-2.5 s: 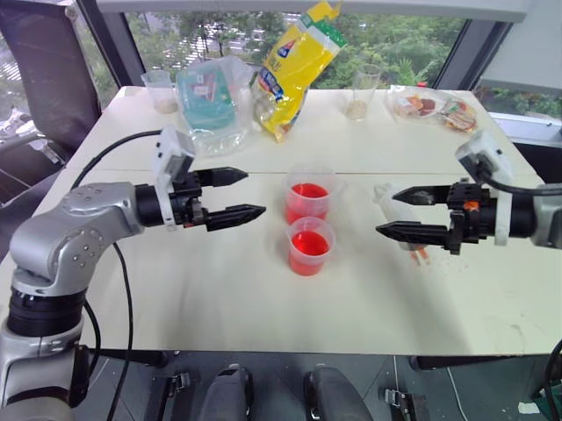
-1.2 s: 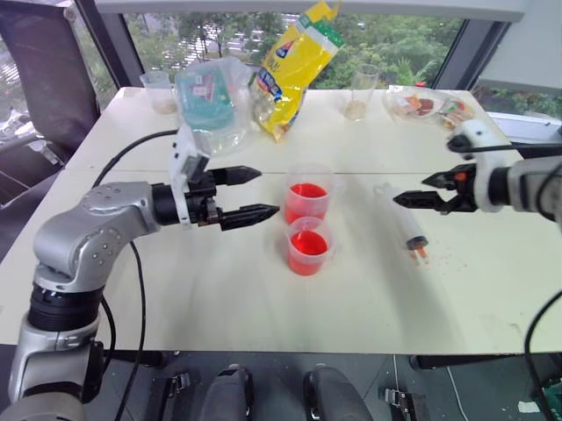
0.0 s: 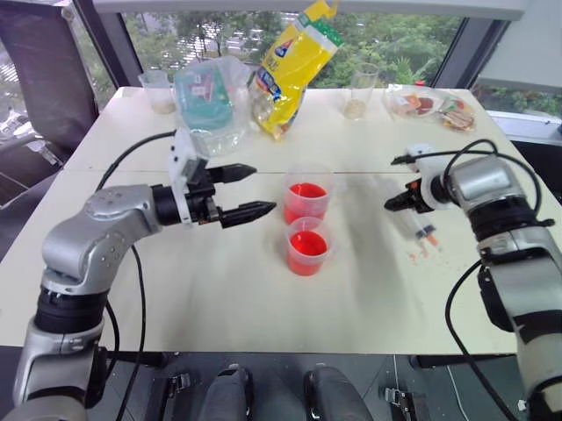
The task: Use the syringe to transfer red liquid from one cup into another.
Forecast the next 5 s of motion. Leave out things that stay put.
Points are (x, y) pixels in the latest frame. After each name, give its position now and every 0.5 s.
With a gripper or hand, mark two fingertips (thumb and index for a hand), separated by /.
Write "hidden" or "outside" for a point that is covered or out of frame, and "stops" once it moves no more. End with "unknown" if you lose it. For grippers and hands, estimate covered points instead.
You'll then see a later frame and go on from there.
large clear plastic syringe: (408, 211) (333, 96) (313, 159) (303, 174) (303, 174) (302, 174) (301, 173) (302, 169) stops
left gripper: (257, 170)/(277, 204) (253, 147)/(272, 181) (273, 132)/(292, 166) (305, 127)/(321, 160) (301, 130)/(317, 163) (299, 136)/(321, 163) (308, 136)/(314, 140) (308, 129)/(313, 132) (298, 115)/(309, 126) (288, 101)/(305, 119) (275, 102)/(297, 126)
right gripper: (384, 207)/(406, 190) (313, 89)/(342, 79) (297, 151)/(324, 146) (289, 174)/(313, 164) (289, 174)/(313, 164) (288, 174)/(313, 164) (285, 171)/(312, 163) stops

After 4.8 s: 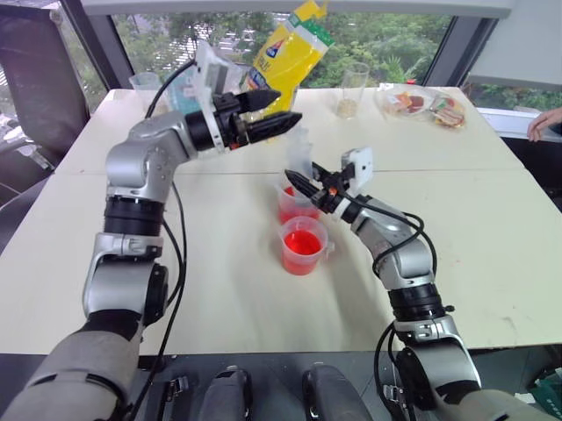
large clear plastic syringe: (299, 168) (302, 171) (306, 177) (306, 187) (309, 189) (309, 185) (306, 182) (305, 185) (346, 134) (389, 176) (407, 218)
left gripper: (282, 93)/(303, 115) (272, 102)/(293, 126) (267, 101)/(287, 127) (280, 103)/(298, 130) (303, 116)/(313, 131) (310, 124)/(316, 129) (306, 125)/(313, 131) (306, 120)/(313, 138) (274, 130)/(288, 158) (264, 146)/(282, 177) (266, 160)/(284, 192)
right gripper: (284, 169)/(310, 161) (285, 173)/(313, 165) (287, 180)/(317, 171) (286, 190)/(317, 179) (289, 194)/(318, 181) (288, 189)/(317, 176) (284, 183)/(314, 170) (284, 186)/(314, 173) (326, 128)/(355, 120) (370, 166)/(394, 156) (385, 200)/(412, 191)
human hand: (539, 138)/(530, 139) (532, 144)/(520, 144) (527, 149)/(513, 148) (528, 151)/(512, 151) (538, 150)/(520, 152) (552, 149)/(540, 153) (560, 150)/(555, 153) (560, 150)/(555, 152) (550, 151)/(534, 153) (530, 152)/(515, 151) (522, 152)/(511, 149)

